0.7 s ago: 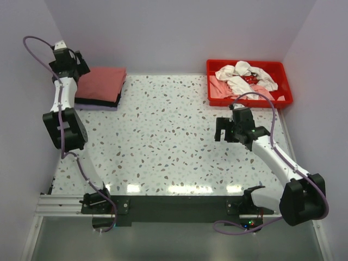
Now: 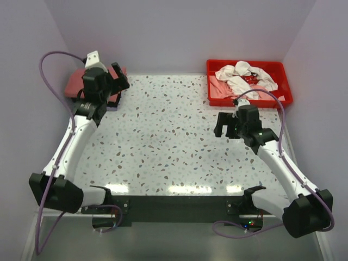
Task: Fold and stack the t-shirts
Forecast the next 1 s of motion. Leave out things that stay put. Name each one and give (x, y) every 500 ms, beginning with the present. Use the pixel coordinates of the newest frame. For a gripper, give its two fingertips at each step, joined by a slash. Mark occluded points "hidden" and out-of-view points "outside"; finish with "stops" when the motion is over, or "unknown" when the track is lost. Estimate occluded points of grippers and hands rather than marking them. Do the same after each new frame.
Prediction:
robot's left gripper: (106, 84)/(125, 77) (118, 132)/(136, 126) (111, 141)/(129, 132)
robot's right gripper: (215, 130)/(233, 131) (217, 135)/(235, 136) (219, 142)/(237, 145)

